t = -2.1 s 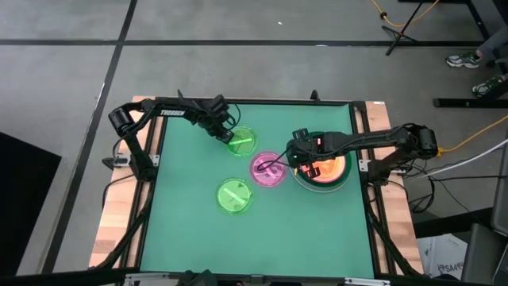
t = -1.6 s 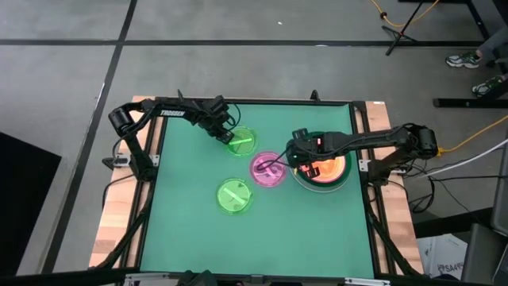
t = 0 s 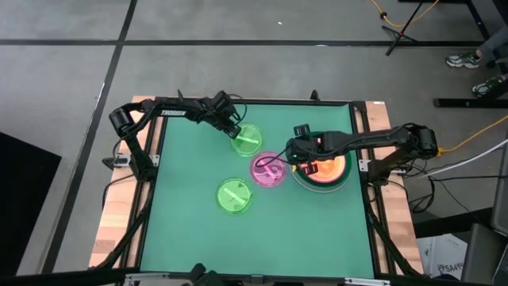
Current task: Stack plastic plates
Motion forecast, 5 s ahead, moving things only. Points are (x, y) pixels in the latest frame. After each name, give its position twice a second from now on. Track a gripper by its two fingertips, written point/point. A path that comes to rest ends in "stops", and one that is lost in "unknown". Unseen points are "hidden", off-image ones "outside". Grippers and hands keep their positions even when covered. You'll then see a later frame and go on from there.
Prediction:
translucent green plate: (247, 140) (260, 136) (274, 131) (278, 131) (281, 131) (281, 131) (282, 129) (282, 129) (282, 129) (284, 130) (296, 139)
robot's left gripper: (235, 130)/(235, 130) (247, 123)/(247, 123) (262, 118)/(262, 118) (271, 117)/(271, 117) stops
robot's right gripper: (298, 152)/(296, 144) (298, 136)/(297, 127) (292, 122)/(294, 113) (289, 118)/(291, 109) (288, 119)/(290, 110) (288, 119)/(290, 110) (289, 117)/(290, 112) (289, 115)/(290, 113) (290, 114)/(290, 114) (291, 115)/(291, 115) (300, 120)/(300, 120)

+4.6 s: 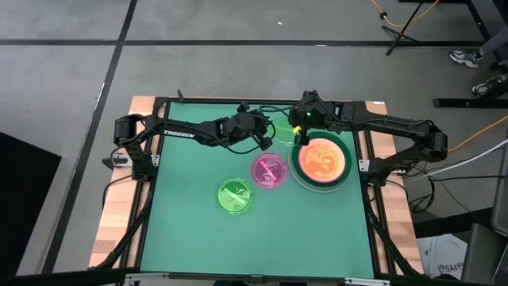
translucent green plate: (284, 130) (299, 141) (313, 152) (324, 160) stops
robot's left gripper: (270, 117)/(272, 121) (268, 119)/(270, 122) (267, 120)/(269, 123) (267, 120)/(269, 123) (267, 120)/(269, 123) (267, 120)/(269, 123) (269, 129)/(271, 132) (255, 145)/(257, 147) (254, 155)/(256, 158) (252, 161)/(255, 163) (252, 164)/(255, 166)
robot's right gripper: (292, 116)/(292, 116) (301, 121)/(301, 121) (319, 135)/(319, 135) (321, 145)/(321, 145) (321, 144)/(321, 144) (322, 144)/(322, 140) (321, 143)/(321, 139) (321, 141)/(321, 138) (318, 135)/(318, 131) stops

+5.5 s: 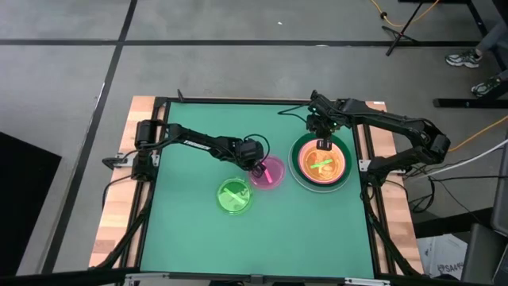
translucent pink plate: (267, 172) (271, 175) (271, 181) (276, 181) (282, 173) (284, 158) (286, 146) (289, 140) (288, 139) (288, 138) (291, 134)
robot's left gripper: (254, 165)/(254, 165) (259, 164)/(259, 164) (260, 168)/(260, 168) (264, 165)/(264, 165) (274, 159)/(274, 159) (273, 143)/(273, 143) (272, 134)/(272, 134) (275, 127)/(275, 127) (273, 128)/(273, 128) (273, 126)/(273, 126) (276, 124)/(276, 124)
robot's right gripper: (316, 133)/(316, 130) (316, 133)/(316, 130) (315, 132)/(315, 129) (316, 133)/(316, 129) (316, 131)/(316, 127) (310, 131)/(311, 127) (305, 127)/(306, 124) stops

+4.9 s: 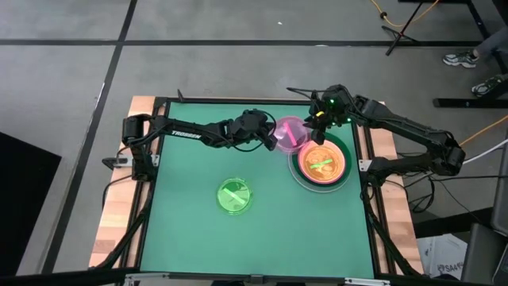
translucent pink plate: (291, 134) (291, 134) (292, 134) (296, 138) (310, 150) (323, 160) (323, 161) stops
robot's left gripper: (275, 124)/(275, 124) (276, 124)/(276, 124) (276, 124)/(276, 124) (275, 124)/(277, 125) (276, 126)/(278, 128) (276, 126)/(278, 129) (275, 127)/(277, 129) (275, 127)/(277, 129) (275, 127)/(277, 129) (277, 132)/(279, 134) (268, 150)/(269, 153)
robot's right gripper: (303, 124)/(305, 121) (304, 124)/(305, 121) (304, 121)/(304, 121) (305, 121)/(305, 121) (316, 137)/(316, 137) (324, 142)/(324, 142) (324, 144)/(324, 144) stops

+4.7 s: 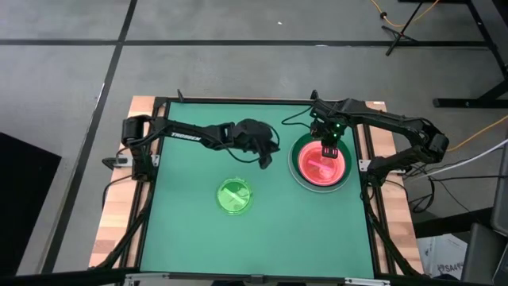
translucent green plate: (234, 196) (234, 196) (234, 196) (235, 196) (235, 195) (236, 196) (236, 196) (237, 195) (252, 191) (260, 181) (268, 171)
robot's left gripper: (279, 145)/(280, 148) (252, 156)/(252, 159) (226, 171)/(226, 174) (219, 178)/(220, 181) (218, 183)/(220, 186) (223, 182)/(224, 184) (226, 181)/(227, 184) (229, 181)/(229, 182) (243, 176)/(243, 176) (253, 166)/(253, 166) (261, 156)/(261, 156)
robot's right gripper: (323, 147)/(323, 143) (323, 147)/(323, 143) (322, 146)/(322, 143) (322, 146)/(322, 143) (322, 146)/(322, 143) (322, 146)/(322, 143) (322, 146)/(322, 143) (321, 146)/(321, 142) (320, 146)/(320, 142) (316, 141)/(316, 137) (304, 129)/(305, 125)

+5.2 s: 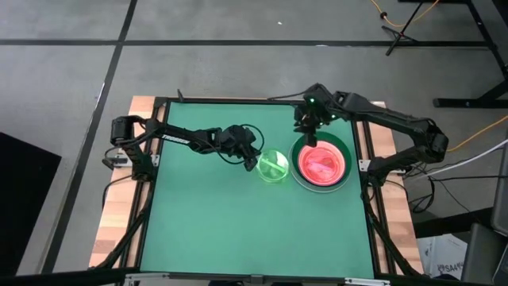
robot's right gripper: (295, 131)/(295, 126) (282, 139)/(282, 134) (279, 145)/(279, 141) (277, 150)/(277, 145) stops

